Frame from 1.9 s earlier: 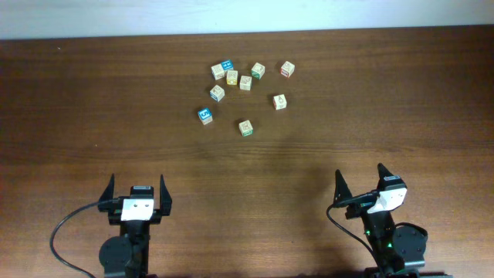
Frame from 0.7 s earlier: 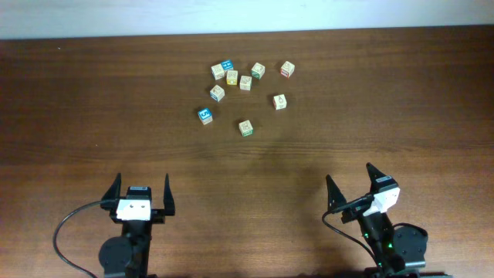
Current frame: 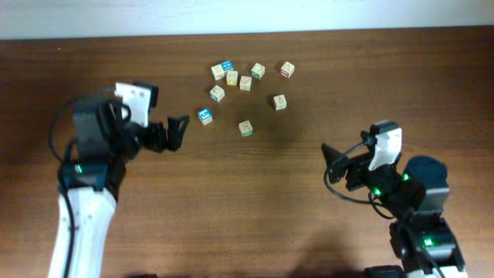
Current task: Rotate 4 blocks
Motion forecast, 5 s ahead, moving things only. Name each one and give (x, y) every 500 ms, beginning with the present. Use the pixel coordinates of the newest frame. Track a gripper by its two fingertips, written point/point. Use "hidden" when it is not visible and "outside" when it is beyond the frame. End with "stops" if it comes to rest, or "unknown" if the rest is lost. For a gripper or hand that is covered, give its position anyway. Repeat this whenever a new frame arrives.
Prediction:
cream block with red marking: (279, 102) (279, 102) (279, 102) hidden hidden (290, 133) (298, 158) stops
cream block with green marking: (245, 128) (245, 128) (245, 128) (245, 128) (245, 128) (245, 128) (245, 128) hidden hidden (275, 158) (279, 157)
robot's left gripper: (151, 110)/(187, 118) (145, 94)/(182, 99) (119, 96)/(160, 89) stops
robot's right gripper: (324, 145)/(359, 132) (306, 113)/(336, 110) (278, 81)/(306, 75) (265, 97)/(284, 93) (274, 100)/(280, 99) (296, 118)/(303, 118) (293, 154)/(300, 154) (264, 97)/(284, 94) (242, 129)/(251, 125) (263, 142)/(271, 142) (277, 155)/(284, 155)

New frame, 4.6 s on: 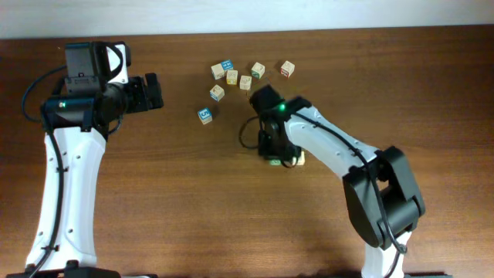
blue number 5 block: (205, 116) (205, 116) (205, 116) (205, 116) (205, 116) hidden hidden hidden (258, 157) stops
robot's right gripper: (271, 155)/(278, 155) (276, 155)/(286, 155) (260, 130)/(277, 129) (285, 52)/(302, 53) (206, 112)/(221, 105) (195, 122)/(212, 111) (205, 123)/(212, 118) (247, 152)/(254, 152) (253, 156)/(265, 156) (231, 85)/(251, 84) (213, 67)/(232, 69)

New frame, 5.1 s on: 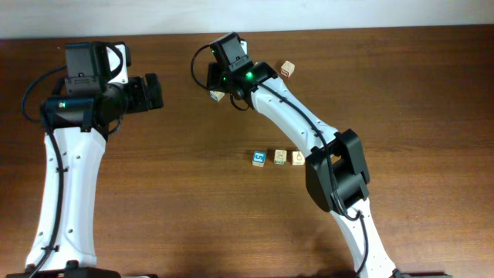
blue number 5 block: (259, 158) (259, 158) (259, 158) (259, 158) (259, 158) (259, 158) (259, 158) (259, 158) (260, 158) (271, 156) (278, 154)
cream block with blue side: (217, 93) (217, 93) hidden hidden hidden (246, 141) (244, 160) (245, 162) (248, 161) (259, 159) (266, 158)
robot's right gripper: (210, 76)/(229, 78) (203, 76)/(223, 79) (208, 84)/(227, 88) (213, 91)/(228, 92) (217, 91)/(224, 90) (239, 139)/(248, 137) (235, 155)/(249, 153) (234, 167)/(234, 167) (239, 168)/(239, 168) (252, 157)/(252, 157) (270, 119)/(274, 119)

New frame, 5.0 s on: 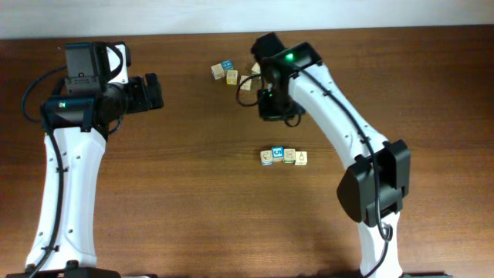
robot's right gripper: (274, 118)/(277, 118) (266, 169)/(267, 168) (266, 168)/(266, 168) (296, 149)/(296, 149) (295, 167)/(295, 167) (291, 162)/(292, 162) (307, 157)/(307, 157) (307, 149)/(307, 149) (303, 134)/(304, 134) (303, 155)/(303, 155) (300, 159)/(300, 159)

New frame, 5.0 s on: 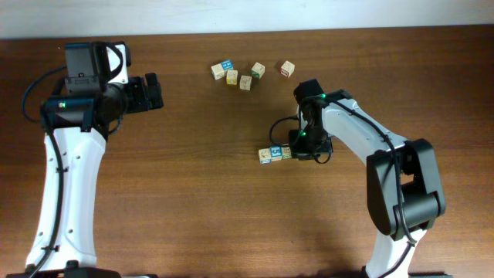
robot's left gripper: (118, 95)/(159, 88) (118, 95)/(159, 88) (118, 95)/(159, 88) (118, 95)/(159, 88) (118, 95)/(159, 88) (118, 95)/(159, 88) (224, 127)/(224, 127) (257, 153)/(257, 153) stops
robot's right gripper: (300, 158)/(300, 158) (290, 140)/(290, 140) (279, 137)/(279, 137) (256, 165)/(256, 165) (263, 163)/(263, 163) (326, 121)/(326, 121) (316, 145)/(316, 145) (312, 147)/(312, 147) (313, 146)/(313, 146) (304, 149)/(304, 149) (303, 148)/(303, 148)

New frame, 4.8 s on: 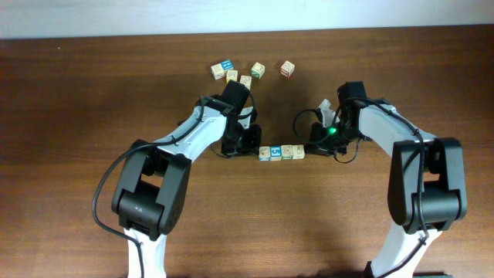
cream block with red marking: (298, 152) (293, 147) hidden hidden hidden hidden (266, 143) stops
cream block with green marking: (286, 152) (281, 149) (274, 149) (268, 150) stops
blue number 5 block: (276, 153) (270, 151) (267, 152) (264, 153) stops
robot's left gripper: (259, 154)/(259, 154) (256, 154)/(256, 154) (250, 155)/(250, 155) (249, 154)/(249, 154) (247, 149)/(247, 149) (219, 139)/(219, 139) (218, 139)/(218, 139) (217, 139)/(217, 139) (123, 77)/(162, 74) stops
robot's right gripper: (304, 150)/(304, 150) (299, 145)/(299, 145) (284, 140)/(284, 140) (272, 139)/(272, 139) (260, 144)/(260, 144) (261, 146)/(261, 146) (260, 141)/(261, 141) (260, 128)/(260, 128) (338, 80)/(378, 82) (385, 64)/(441, 62) (365, 143)/(413, 138)

